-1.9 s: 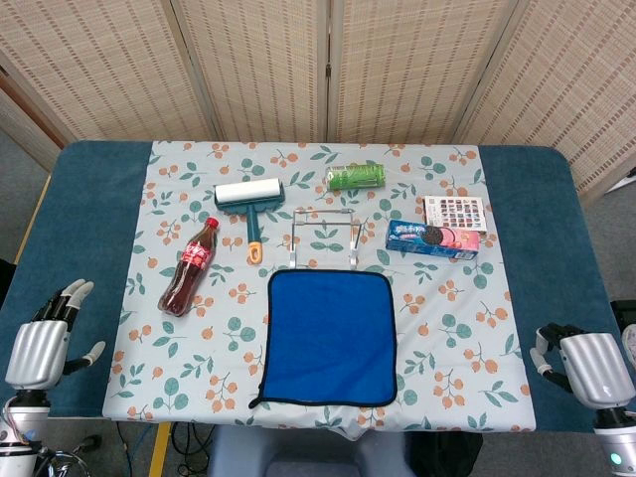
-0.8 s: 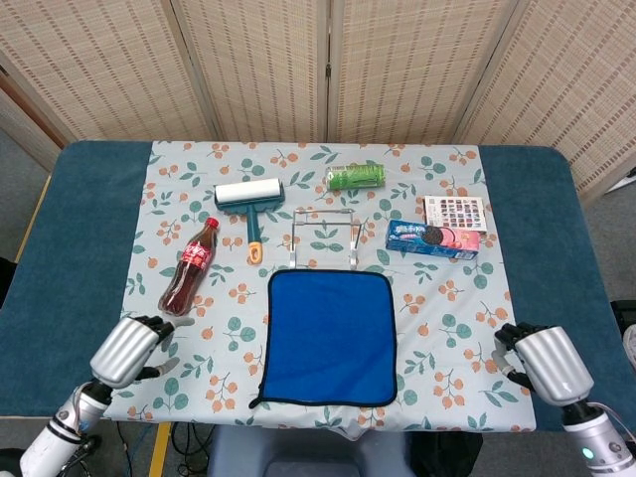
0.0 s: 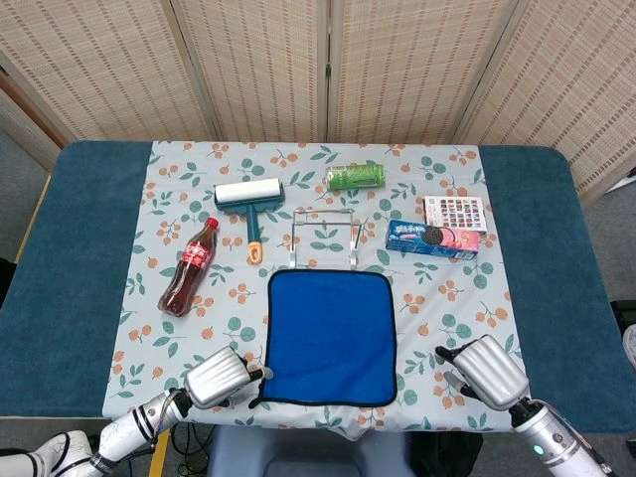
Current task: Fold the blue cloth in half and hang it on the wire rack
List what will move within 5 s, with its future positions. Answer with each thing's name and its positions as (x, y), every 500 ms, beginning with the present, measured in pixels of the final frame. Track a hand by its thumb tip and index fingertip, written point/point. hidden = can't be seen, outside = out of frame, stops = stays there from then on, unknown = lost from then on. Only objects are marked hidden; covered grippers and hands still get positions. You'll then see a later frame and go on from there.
left robot hand: (243, 397)/(271, 376) (255, 397)/(278, 380) (270, 394)/(281, 384) (272, 392)/(277, 388) (271, 392)/(276, 389) (271, 393)/(275, 390) (269, 393)/(274, 390) (269, 393)/(274, 390) (268, 393)/(273, 390) (268, 387)/(273, 384) (272, 365)/(280, 360)
right robot hand: (445, 374)/(439, 361) (449, 375)/(442, 361) (451, 372)/(445, 359) (449, 373)/(443, 361) (420, 395)/(409, 377) (399, 399)/(387, 385) (392, 399)/(382, 390) (386, 396)/(378, 389) (380, 396)/(373, 389) (381, 391)/(376, 384) (389, 371)/(384, 363)

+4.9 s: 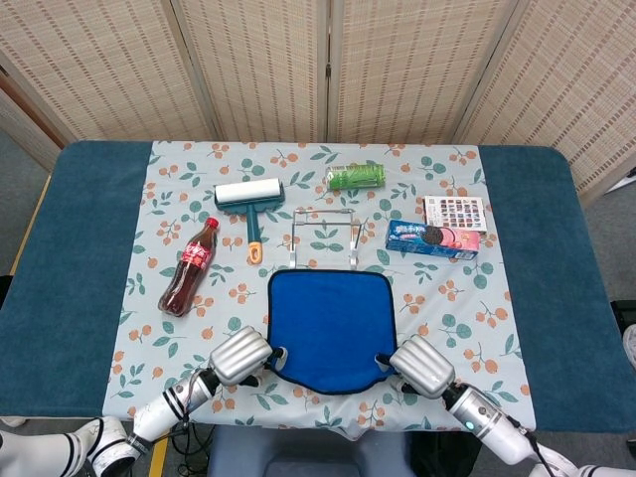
blue and gray cloth: (331, 331) (331, 321) (331, 313) (330, 307) (329, 303) stops
left robot hand: (270, 372)/(278, 368) (280, 338)/(285, 331) (278, 311)/(281, 304) (270, 297)/(272, 290) (266, 290)/(268, 283) (264, 285)/(266, 277) (260, 281)/(268, 255) (245, 280)/(249, 233) (202, 279)/(205, 230) (172, 293)/(173, 244) (159, 299)/(159, 249)
right robot hand: (390, 377)/(384, 369) (389, 350)/(384, 342) (390, 329)/(387, 320) (389, 314)/(386, 305) (383, 304)/(380, 295) (382, 299)/(379, 289) (384, 297)/(373, 266) (393, 293)/(377, 248) (403, 303)/(385, 272) (406, 307)/(392, 291) (396, 308)/(380, 293)

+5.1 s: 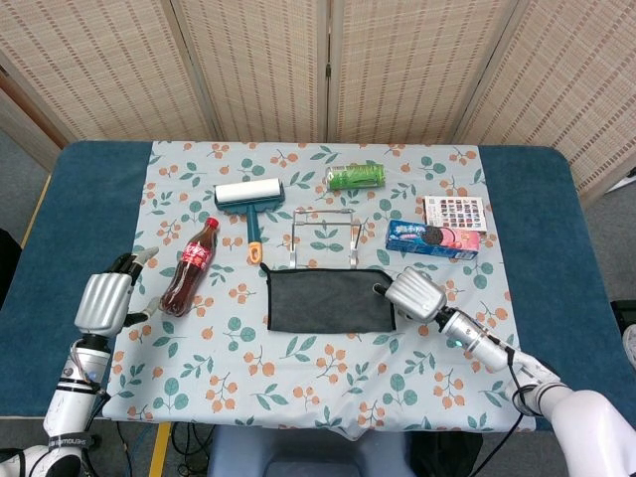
blue and gray cloth: (330, 300) (330, 300) (330, 300) (329, 300) (329, 300) (327, 298) (346, 285) (336, 260) (331, 239) (324, 230) (323, 226)
left robot hand: (157, 299)/(157, 249) (159, 300)/(157, 249) (160, 302)/(158, 250) (162, 304)/(160, 251) (163, 304)/(161, 251) (152, 300)/(151, 246) (150, 300)/(148, 246) (145, 304)/(144, 249) (141, 307)/(140, 252) (139, 309)/(136, 255) (139, 311)/(137, 258)
right robot hand: (394, 308)/(377, 293) (384, 304)/(370, 292) (376, 301)/(367, 294) (372, 300)/(366, 294) (372, 298)/(367, 293) (368, 290)/(361, 284) (361, 257)/(353, 250) (350, 227)/(342, 219) (339, 202)/(331, 193) (325, 193)/(317, 183) (326, 186)/(319, 176)

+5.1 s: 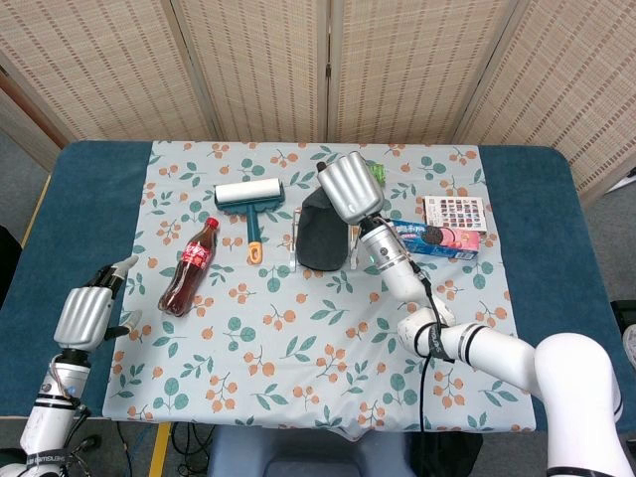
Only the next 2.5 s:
blue and gray cloth: (324, 226) (329, 217) (329, 221) (329, 243) stops
left robot hand: (139, 312)/(137, 258) (134, 313)/(131, 259) (129, 314)/(125, 262) (128, 313)/(123, 261) (121, 310)/(114, 256) (111, 303)/(105, 248)
right robot hand: (327, 185)/(321, 175) (331, 167)/(325, 157) (330, 171)/(320, 157) (329, 169)/(315, 118) (350, 172)/(336, 124) (441, 213)/(435, 183)

